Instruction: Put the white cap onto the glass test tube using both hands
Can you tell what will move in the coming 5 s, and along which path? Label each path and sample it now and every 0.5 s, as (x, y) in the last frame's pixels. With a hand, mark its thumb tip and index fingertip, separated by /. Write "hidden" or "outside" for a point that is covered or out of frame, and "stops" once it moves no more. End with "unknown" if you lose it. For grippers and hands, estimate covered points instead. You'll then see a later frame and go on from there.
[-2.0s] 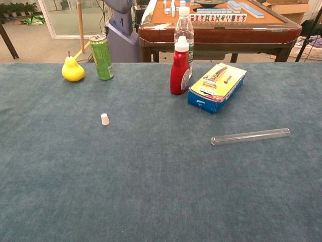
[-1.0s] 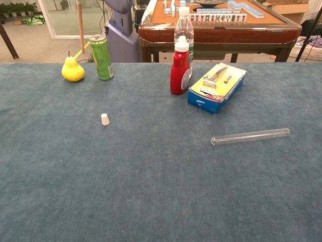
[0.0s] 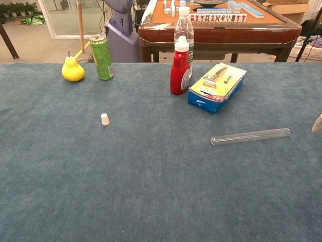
glass test tube: (251, 137) (251, 137) (243, 137) (216, 138) (195, 141) (191, 142) (191, 142) (192, 142) (193, 144) (209, 149) (234, 151)
right robot hand: (321, 133)/(314, 132) (321, 133)/(304, 133) (305, 133)/(283, 132) (269, 127)/(250, 126) (241, 116)/(223, 115) (213, 119)/(191, 118) (185, 133)/(166, 135) (177, 137)/(165, 146) (178, 144)/(168, 155) (205, 151)/(196, 163) (234, 142)/(225, 154)

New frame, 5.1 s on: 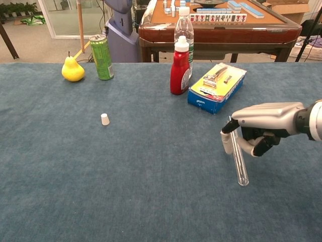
glass test tube: (238, 151) (239, 151) (238, 151) (229, 153) (214, 156) (211, 158) (216, 157) (222, 153) (223, 149) (224, 146) (225, 140)
right robot hand: (238, 140)/(229, 153) (276, 118)/(260, 126) (267, 122)/(250, 126) (235, 123)/(219, 128) (210, 128)/(193, 132) (221, 147)/(205, 156) (240, 158)/(229, 170) (251, 147)/(242, 159) (239, 142)/(231, 153) (225, 138)/(220, 151) (227, 124)/(222, 137)

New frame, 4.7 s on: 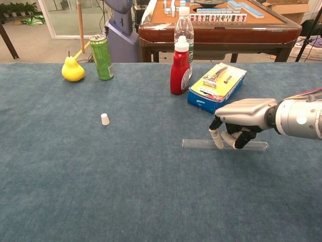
glass test tube: (225, 145) (224, 136) (223, 134) (223, 134) (223, 134) (223, 134) (223, 134) (223, 134) (222, 134) (221, 133) (225, 121)
left robot hand: outside outside outside outside (26, 106)/(59, 63) (16, 113)/(50, 69) (10, 118)/(45, 74) (10, 120)/(45, 76) (8, 120)/(43, 77) (6, 120)/(41, 78) (12, 113)/(46, 71)
right robot hand: (223, 134)/(221, 148) (231, 116)/(222, 127) (256, 94)/(244, 87) (249, 106)/(239, 99) (237, 121)/(227, 113) (226, 129)/(217, 118) (218, 135)/(211, 124) (216, 137)/(212, 128) (215, 138)/(212, 129) (215, 138)/(212, 129) (223, 126)/(219, 117)

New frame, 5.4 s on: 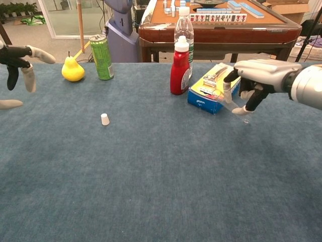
glass test tube: (231, 106) (261, 82) (278, 75) (281, 76) (280, 82) (281, 86) (282, 87) (283, 87) (281, 88) (279, 88) (283, 87)
white cap: (105, 119) (105, 119) (105, 119) (105, 119) (105, 120) (102, 125) (101, 127) (99, 128) (96, 129) stops
left robot hand: (22, 103)/(54, 62) (47, 101)/(80, 62) (69, 105)/(102, 70) (87, 111)/(112, 90) (87, 123)/(109, 107) (78, 134)/(101, 120) (80, 131)/(101, 117) (76, 134)/(99, 120) (70, 137)/(94, 123) (67, 132)/(90, 118) (76, 126)/(92, 115)
right robot hand: (233, 111)/(228, 102) (262, 88)/(258, 78) (280, 81)/(275, 70) (282, 82)/(278, 71) (282, 88)/(277, 77) (282, 91)/(277, 81) (284, 92)/(279, 82) (284, 93)/(280, 82) (282, 93)/(278, 83) (280, 93)/(276, 84) (284, 93)/(280, 83)

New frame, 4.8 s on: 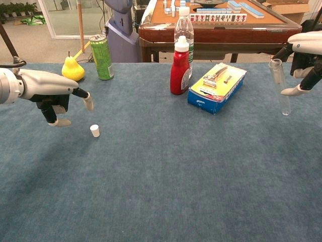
glass test tube: (281, 87) (284, 88) (285, 91) (287, 92) (288, 94) (288, 95) (284, 94) (251, 91) (205, 84) (179, 80) (166, 84)
white cap: (95, 131) (95, 131) (95, 131) (95, 131) (95, 131) (95, 131) (95, 127) (84, 76) (86, 30) (112, 18) (131, 35)
left robot hand: (70, 123)/(91, 109) (83, 129)/(96, 120) (90, 133)/(101, 124) (92, 133)/(101, 124) (93, 133)/(99, 125) (93, 132)/(98, 126) (93, 128)/(97, 122) (81, 77)/(85, 69) (82, 30)/(87, 21) (107, 19)/(112, 9) (127, 35)/(133, 26)
right robot hand: (282, 92)/(278, 82) (286, 94)/(281, 84) (287, 96)/(282, 86) (288, 97)/(284, 87) (289, 99)/(285, 89) (290, 99)/(285, 90) (285, 99)/(281, 89) (252, 97)/(248, 86) (204, 90)/(203, 80) (179, 86)/(178, 76) (166, 90)/(165, 79)

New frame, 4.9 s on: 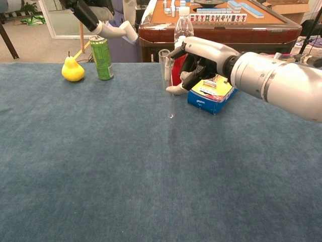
glass test tube: (168, 84) (159, 84) (152, 82) (150, 82) (150, 83) (151, 85) (155, 89) (173, 93) (197, 104) (197, 122) (198, 129)
white cap: (129, 32) (139, 41) (143, 38) (142, 40) (143, 45) (139, 50) (137, 58) (143, 74) (156, 102) (158, 133) (159, 137)
left robot hand: (124, 32)/(130, 23) (136, 43)/(142, 32) (140, 41)/(146, 30) (139, 43)/(145, 32) (139, 47)/(146, 37) (135, 53)/(142, 44) (130, 60)/(139, 47) (111, 60)/(135, 28) (85, 57)/(114, 14) (66, 71)/(93, 30) (62, 81)/(87, 40)
right robot hand: (168, 89)/(167, 79) (160, 90)/(159, 80) (151, 88)/(151, 78) (150, 87)/(149, 78) (150, 87)/(150, 77) (151, 88)/(150, 79) (154, 91)/(152, 82) (170, 95)/(168, 86) (192, 107)/(188, 99) (190, 127)/(186, 119) (190, 129)/(185, 124)

